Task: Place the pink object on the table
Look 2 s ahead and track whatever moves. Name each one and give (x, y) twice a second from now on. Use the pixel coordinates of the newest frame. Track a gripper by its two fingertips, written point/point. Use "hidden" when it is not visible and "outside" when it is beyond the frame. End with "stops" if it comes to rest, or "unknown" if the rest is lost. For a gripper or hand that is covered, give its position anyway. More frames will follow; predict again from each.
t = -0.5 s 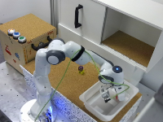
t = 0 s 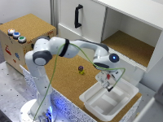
small pink object: (108, 76) hidden hidden (90, 76) (91, 76)
gripper: (111, 76)/(109, 74) (97, 69)/(93, 68) (93, 74)/(90, 72) (92, 76)/(89, 75) (93, 76)/(88, 74)

